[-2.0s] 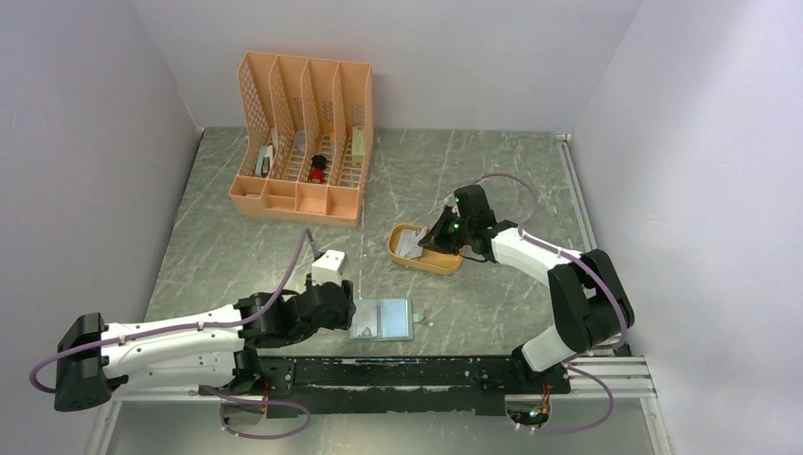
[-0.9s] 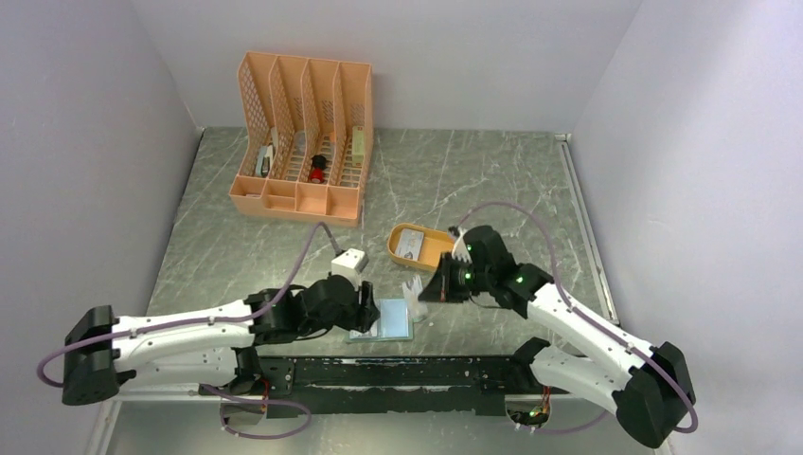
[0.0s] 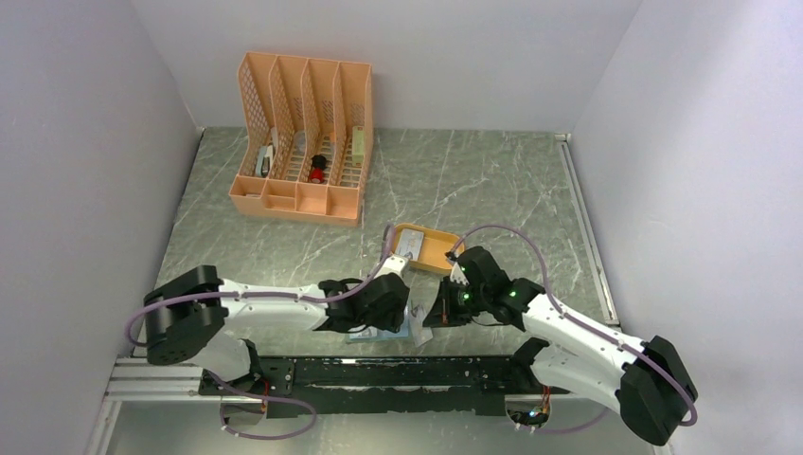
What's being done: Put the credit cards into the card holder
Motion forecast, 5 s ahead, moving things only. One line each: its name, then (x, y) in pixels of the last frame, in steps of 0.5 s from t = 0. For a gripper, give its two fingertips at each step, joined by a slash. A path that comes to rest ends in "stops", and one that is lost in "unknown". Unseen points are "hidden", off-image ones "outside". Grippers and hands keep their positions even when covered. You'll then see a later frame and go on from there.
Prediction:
silver credit card: (419, 326) (423, 328) (420, 329) (416, 331) (409, 333) (396, 330) (387, 330) (387, 326) stops
robot's left gripper: (385, 313)/(402, 320) (387, 313)/(399, 318) (391, 313)/(392, 313) (392, 313)/(392, 313) (380, 311)/(390, 315) (370, 301)/(382, 305) (363, 306)/(374, 309) (356, 314)/(363, 316) stops
robot's right gripper: (425, 324)/(425, 324) (429, 327)/(429, 327) (428, 331)/(428, 331) (423, 335)/(423, 335) (414, 331)/(414, 331) (401, 329)/(401, 329) (390, 330)/(390, 330) (391, 327)/(391, 327) (392, 320)/(392, 320) stops

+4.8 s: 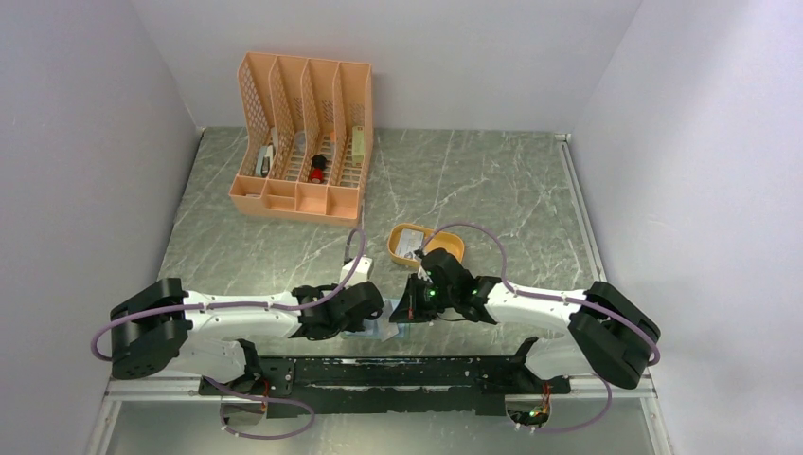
silver credit card: (388, 321) (386, 322) (384, 322) (379, 318) (377, 316) (375, 313) (378, 312) (380, 308) (379, 304) stops
robot's left gripper: (355, 314)/(361, 315) (355, 314)/(361, 315) (352, 314)/(358, 315) (339, 315)/(345, 316) (329, 320)/(334, 320) stops
robot's right gripper: (391, 319)/(391, 319) (390, 320)/(390, 320) (388, 320)/(388, 320) (384, 318)/(384, 318) (380, 317)/(381, 317) (379, 314)/(379, 314) (383, 313)/(383, 313) (388, 306)/(388, 307) (384, 304)/(384, 304) stops

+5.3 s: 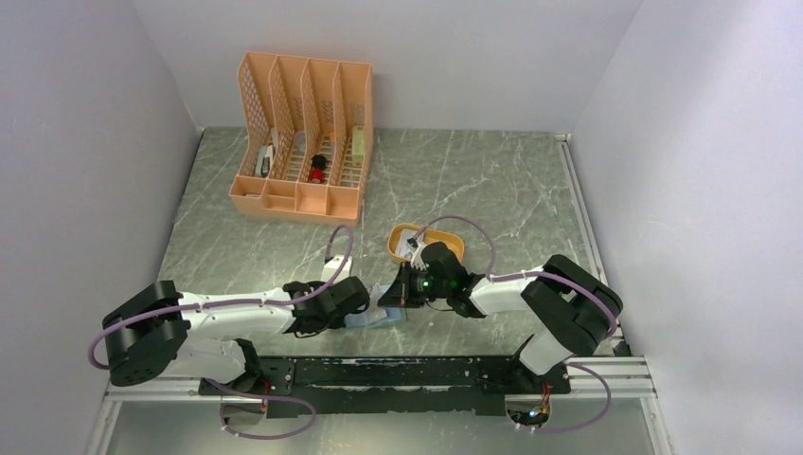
robot's left gripper: (333, 314)/(337, 314) (334, 313)/(337, 314) (335, 312)/(338, 313) (338, 311)/(340, 312) (339, 311)/(341, 311) (341, 311)/(342, 311) (342, 311)/(342, 311) (351, 314)/(351, 314) stops

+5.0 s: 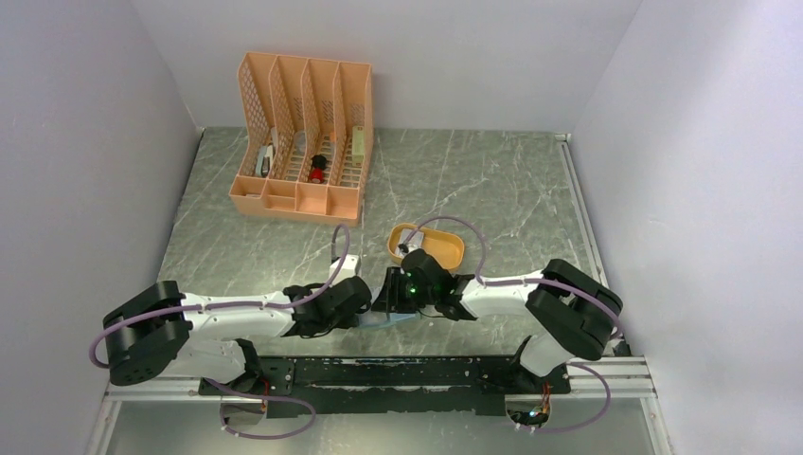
robot's left gripper: (352, 314)/(352, 314) (351, 314)/(351, 314) (346, 314)/(346, 315) (330, 301)/(345, 302) (327, 302)/(343, 302) (330, 304)/(342, 304) (327, 310)/(338, 310) (327, 319)/(335, 319) (326, 314)/(334, 314) stops
robot's right gripper: (372, 308)/(382, 308) (368, 312)/(379, 312) (371, 295)/(390, 293) (411, 298)/(432, 299) (420, 298)/(428, 299) (424, 296)/(424, 296) (400, 289)/(400, 289) (374, 303)/(374, 302) (344, 309)/(363, 302) (386, 278)/(400, 274) (391, 307)/(399, 305)

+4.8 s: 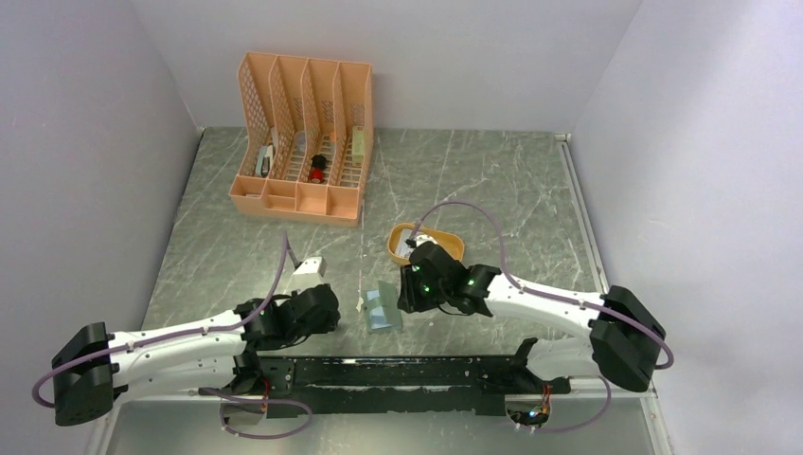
green card holder: (383, 308) (382, 309) (381, 307) (379, 304) (378, 302) (378, 300) (378, 300) (378, 299) (378, 297) (374, 291) (364, 258)
robot's left gripper: (330, 314)/(338, 314) (330, 313)/(340, 312) (344, 305)/(359, 306) (348, 306)/(364, 306) (358, 305)/(361, 306) (360, 305)/(361, 305) (361, 304)/(362, 304) (361, 304)/(362, 304) (363, 304)/(363, 304) (363, 304)/(363, 304) (335, 279)/(344, 278)
robot's right gripper: (399, 305)/(408, 303) (383, 311)/(391, 308) (374, 314)/(383, 311) (369, 313)/(378, 310) (368, 312)/(377, 309) (371, 312)/(384, 309) (392, 312)/(409, 316) (381, 311)/(394, 316) (378, 314)/(386, 318) (376, 314)/(379, 316) (366, 277)/(369, 276)

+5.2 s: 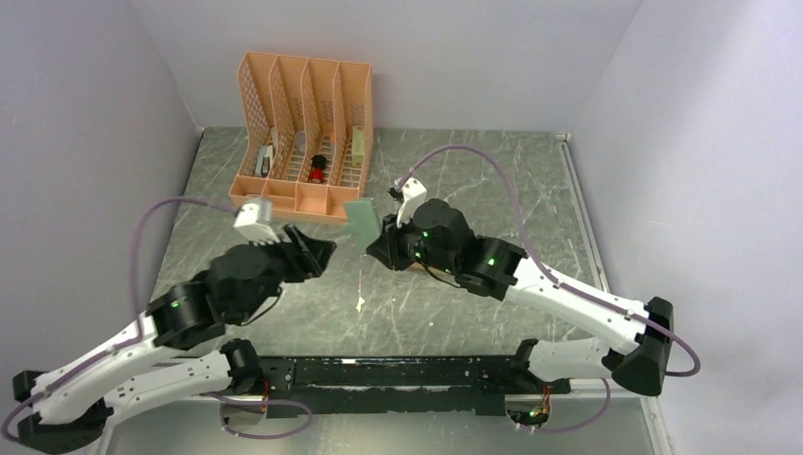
green card holder: (363, 222) (377, 194) (386, 177) (379, 183) (372, 189) (362, 224) (351, 261) (375, 263) (375, 260) (375, 244) (385, 212)
robot's left gripper: (314, 245)/(336, 242) (350, 188)/(376, 192) (333, 193)/(358, 187) (364, 197)/(391, 190) (370, 198)/(373, 197) (333, 210)/(337, 214) (335, 265)/(335, 273) (366, 266)/(365, 274) (366, 265)/(366, 273) (364, 245)/(365, 296) (378, 222)/(378, 256)
robot's right gripper: (371, 248)/(375, 246) (395, 204)/(400, 200) (408, 181)/(412, 178) (396, 186)/(399, 183) (389, 196)/(401, 186) (374, 214)/(403, 171) (396, 278)/(381, 233) (398, 284)/(380, 249) (387, 267)/(384, 262) (392, 249)/(390, 244) (399, 216)/(397, 212)

